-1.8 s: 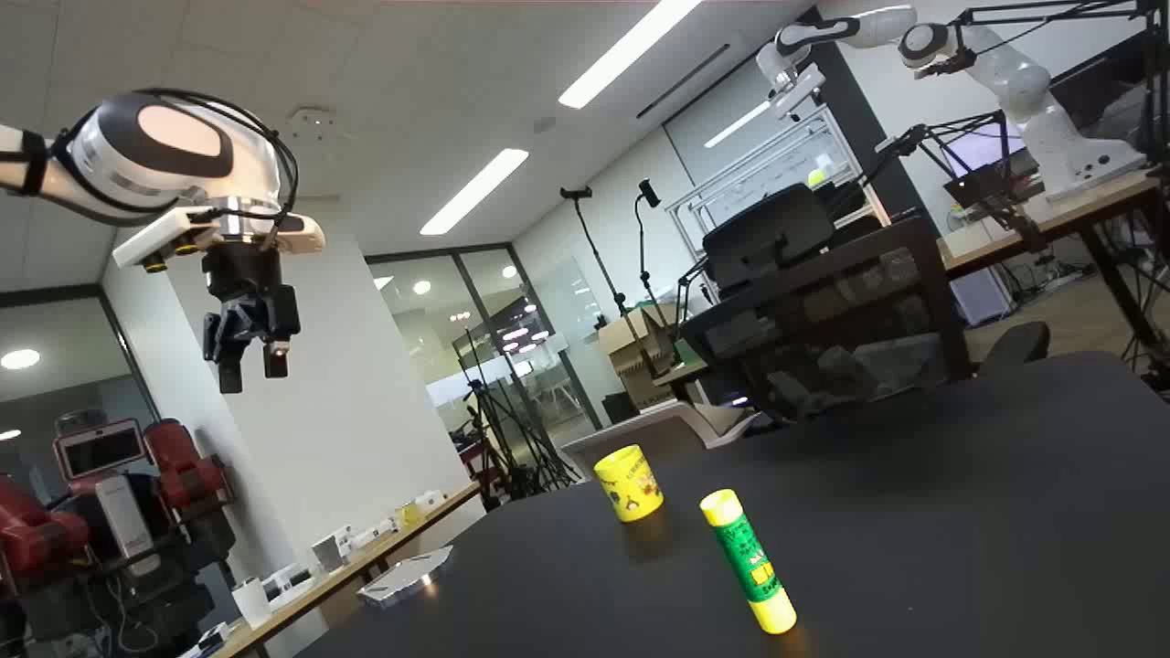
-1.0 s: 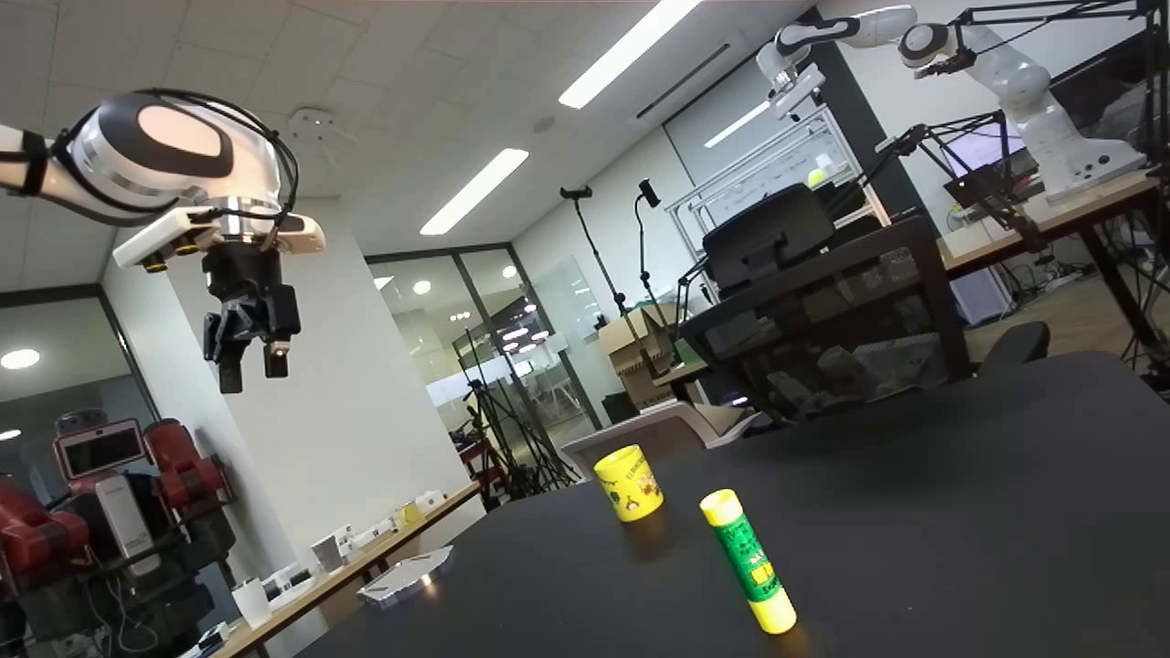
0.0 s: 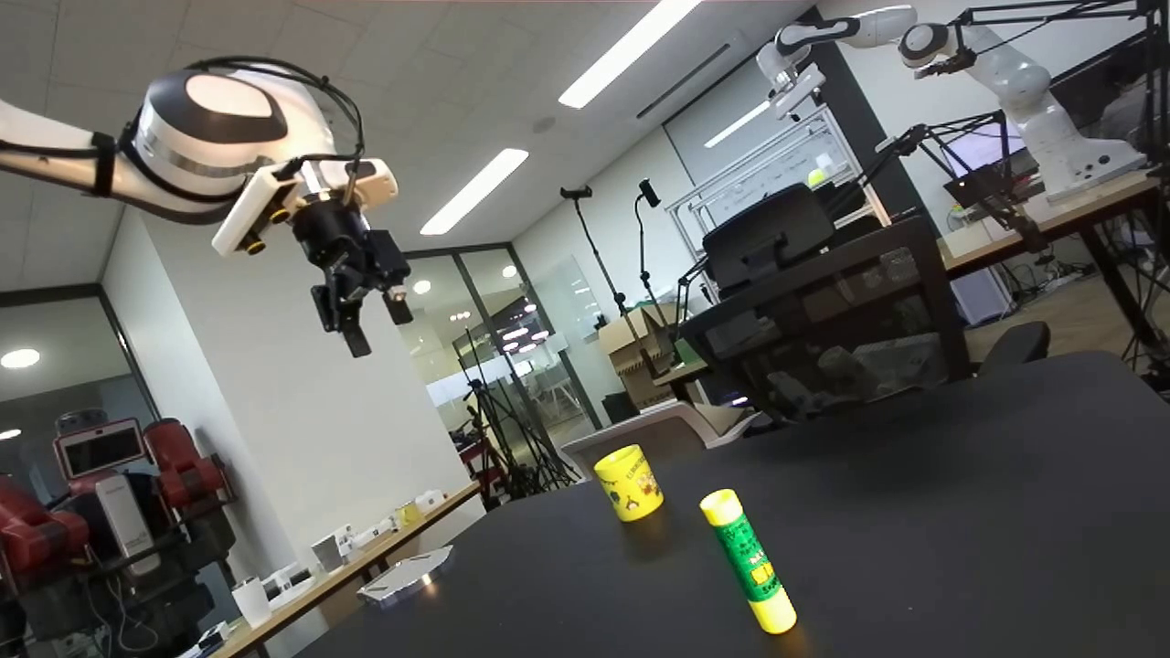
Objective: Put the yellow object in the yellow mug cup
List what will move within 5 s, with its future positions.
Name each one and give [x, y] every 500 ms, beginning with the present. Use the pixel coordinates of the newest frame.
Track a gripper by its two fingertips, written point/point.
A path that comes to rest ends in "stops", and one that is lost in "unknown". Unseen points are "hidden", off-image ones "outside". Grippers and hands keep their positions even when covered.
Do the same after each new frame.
gripper: [402, 324]/[364, 355] [460, 283]/[427, 321] [496, 239]/[470, 286] [500, 242]/[473, 290] [520, 256]/[491, 301] [602, 322]/[565, 357] [655, 392]/[613, 409] [708, 397]/[660, 407] [727, 452]/[678, 449] [731, 478]/[682, 470] [729, 478]/[683, 465]

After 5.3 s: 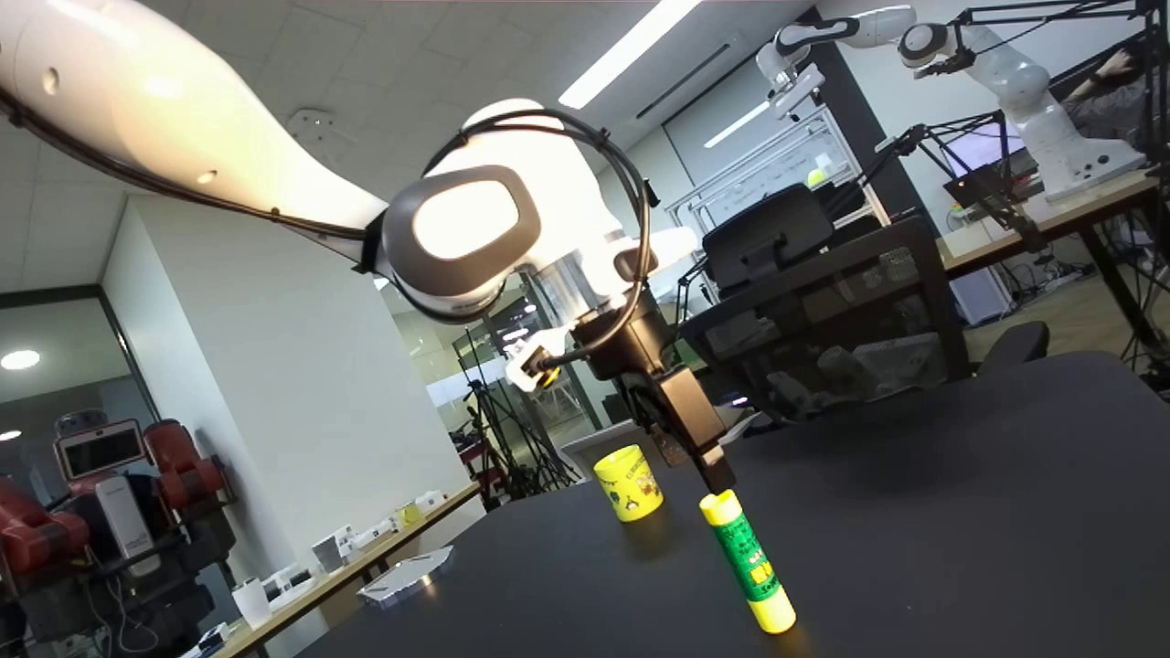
green and yellow glue stick: [748, 561] [748, 561] [748, 560] [748, 558] [737, 546] [697, 504] [669, 488] [669, 490] [669, 424] [654, 366] [629, 364]
gripper: [726, 488]/[683, 466] [744, 510]/[699, 482] [757, 550]/[712, 517] [755, 558]/[733, 541] [753, 543]/[734, 532] [707, 485]/[687, 487] [673, 468]/[654, 472] [674, 469]/[655, 473] [674, 408]/[657, 416] [658, 348]/[643, 358] [631, 350]/[618, 359]

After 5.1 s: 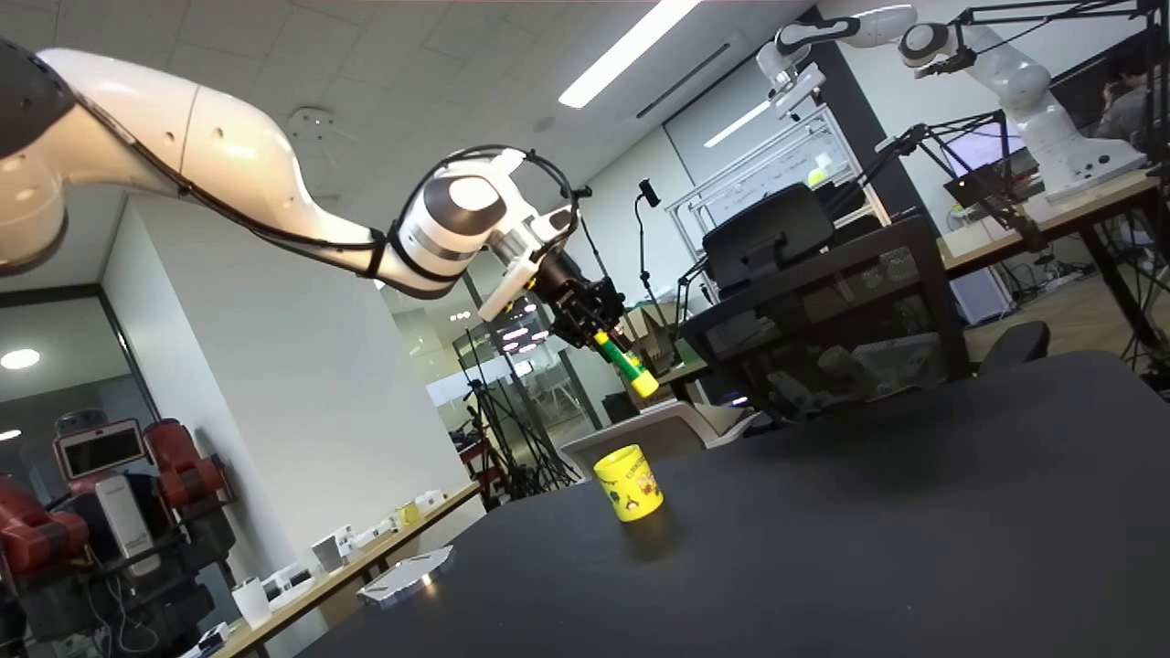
green and yellow glue stick: [625, 364] [615, 364] [603, 377] [592, 391] [593, 395] [594, 398] [597, 409] [602, 425] [607, 439] [613, 453] [618, 468]
gripper: [629, 351]/[615, 360] [619, 352]/[606, 361] [604, 369]/[591, 376] [598, 381]/[584, 387] [598, 381]/[584, 387] [597, 385]/[584, 391] [602, 401]/[589, 406] [607, 418]/[594, 422] [612, 429]/[599, 433] [619, 453]/[604, 457] [624, 469]/[610, 472]

